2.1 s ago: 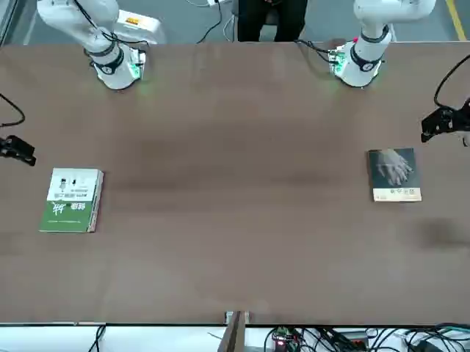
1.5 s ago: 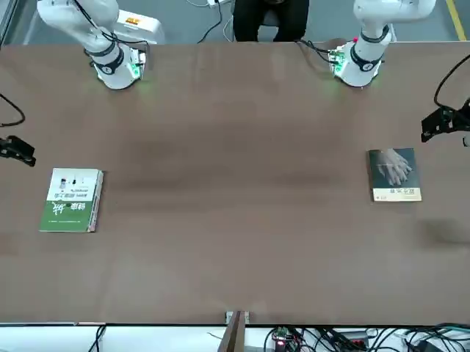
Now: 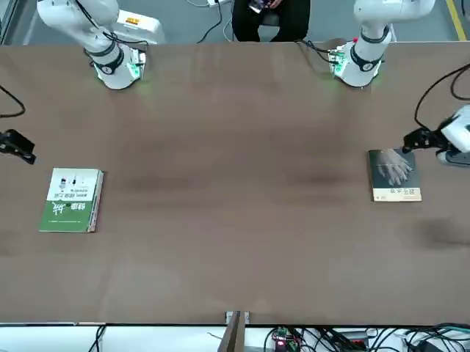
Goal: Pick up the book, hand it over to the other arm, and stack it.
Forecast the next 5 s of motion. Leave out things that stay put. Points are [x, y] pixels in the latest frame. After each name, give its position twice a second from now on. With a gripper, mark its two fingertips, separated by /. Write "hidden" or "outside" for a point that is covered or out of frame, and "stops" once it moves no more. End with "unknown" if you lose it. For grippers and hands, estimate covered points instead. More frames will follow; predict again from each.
left gripper: [34, 161]/[31, 163] [35, 158]/[32, 161] [36, 158]/[33, 161] [34, 159]/[31, 161] [32, 159]/[29, 161] [30, 159]/[27, 161] [27, 158]/[24, 161] [26, 158]/[23, 160] [23, 158]/[20, 160] [17, 158]/[14, 161] [14, 158]/[11, 161]
right gripper: [405, 150]/[413, 149] [400, 146]/[420, 150] [398, 142]/[424, 151] [402, 146]/[428, 157] [406, 150]/[431, 163] [409, 152]/[430, 167] [409, 154]/[428, 169] [413, 157]/[432, 173] [411, 159]/[428, 174] [405, 160]/[420, 174] [405, 161]/[419, 173]

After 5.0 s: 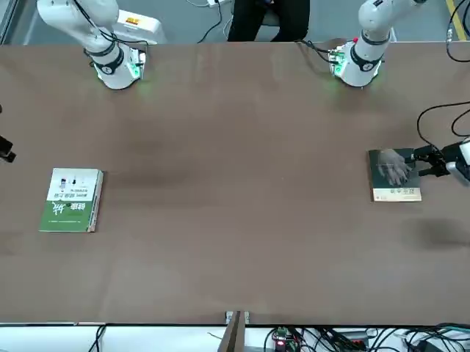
left gripper: [14, 158]/[11, 161] [15, 158]/[12, 161] [16, 158]/[13, 161] [17, 158]/[14, 161] [17, 158]/[14, 161] [19, 158]/[16, 161] [21, 158]/[18, 161] stops
right gripper: [405, 161]/[419, 173] [406, 161]/[419, 173] [409, 164]/[422, 174] [411, 166]/[424, 177] [411, 169]/[423, 180] [410, 170]/[422, 181] [410, 172]/[422, 183] [410, 173]/[421, 184] [411, 175]/[421, 186] [408, 175]/[418, 186] [407, 175]/[417, 186]

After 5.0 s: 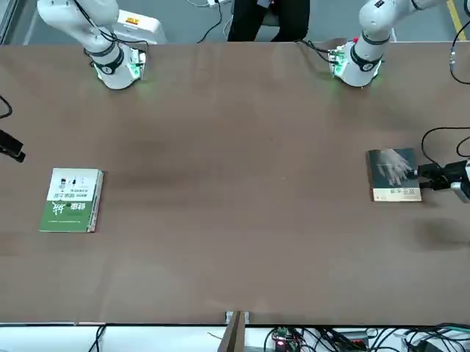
right gripper: [407, 175]/[417, 186] [406, 175]/[416, 186] [405, 176]/[415, 186] [404, 177]/[414, 186] [403, 179]/[412, 187] [403, 180]/[410, 186] [403, 181]/[407, 185] [405, 182]/[407, 185] stops

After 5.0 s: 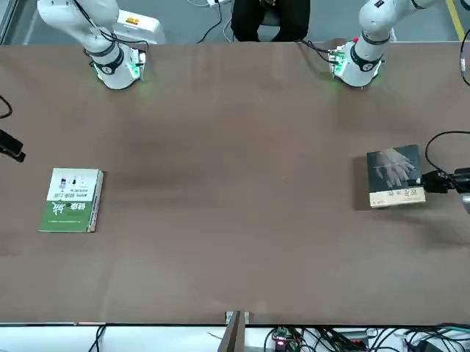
dark book with hands on cover: [395, 176] [383, 176] [366, 173] [344, 168] [315, 167] [288, 168] [262, 169] [233, 169] [206, 165] [189, 163] [173, 155]
left gripper: [23, 158]/[21, 161] [25, 158]/[22, 161] [27, 158]/[24, 160] [31, 157]/[28, 160] [39, 157]/[35, 159] [50, 155]/[45, 157] [60, 152]/[54, 154] [69, 149]/[62, 151] [67, 146]/[60, 148] [59, 148]/[51, 151] [63, 155]/[57, 160]
right gripper: [408, 183]/[409, 186] [396, 185]/[397, 188] [380, 182]/[381, 186] [357, 179]/[358, 182] [327, 177]/[328, 181] [300, 178]/[302, 181] [273, 178]/[275, 182] [245, 177]/[247, 181] [217, 172]/[219, 176] [199, 169]/[201, 173] [183, 162]/[185, 165]

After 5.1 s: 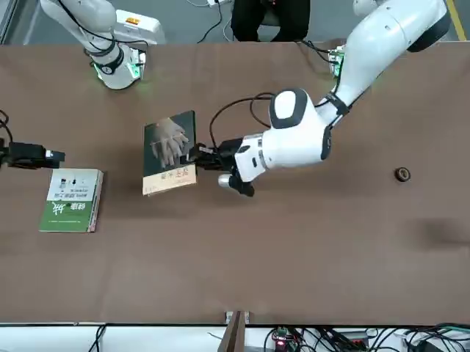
dark book with hands on cover: [170, 153] [157, 150] [152, 148] [151, 150] [151, 151] [151, 152] stops
left gripper: [65, 157]/[59, 162] [70, 165]/[75, 172] [70, 161]/[81, 166] [78, 156]/[88, 161] [87, 156]/[96, 163] [93, 155]/[105, 163] [94, 157]/[109, 164] [103, 159]/[119, 167] [111, 161]/[126, 168] [121, 162]/[133, 169] [127, 161]/[136, 168]
right gripper: [180, 160]/[182, 164] [167, 155]/[169, 159] [162, 154]/[164, 158] [161, 155]/[163, 159] [161, 157]/[163, 161] stops

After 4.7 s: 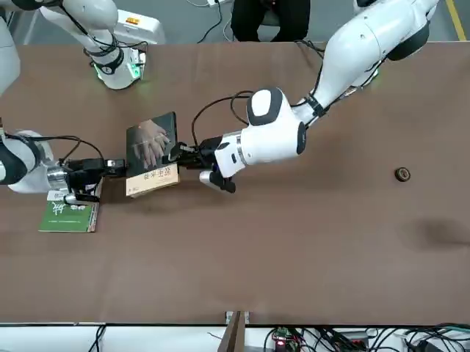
dark book with hands on cover: [152, 155] [152, 155] [152, 155] [152, 155] [153, 155] [151, 156] [148, 159] [137, 163] [114, 168] [82, 170] [73, 173]
left gripper: [125, 163]/[135, 169] [128, 160]/[137, 167] [132, 157]/[139, 165] [139, 151]/[141, 158] [143, 146]/[143, 151] [144, 147]/[143, 152] [140, 149]/[139, 153] [126, 152]/[126, 156] [102, 155]/[102, 159] [72, 156]/[72, 161] [63, 160]/[63, 164]
right gripper: [162, 160]/[164, 164] [162, 160]/[164, 164] [162, 161]/[164, 164] [162, 161]/[164, 164] [162, 161]/[164, 164] [160, 161]/[166, 166] [158, 160]/[169, 167] [157, 160]/[171, 168] [156, 161]/[172, 171] [165, 165]/[189, 183] [212, 169]/[238, 184]

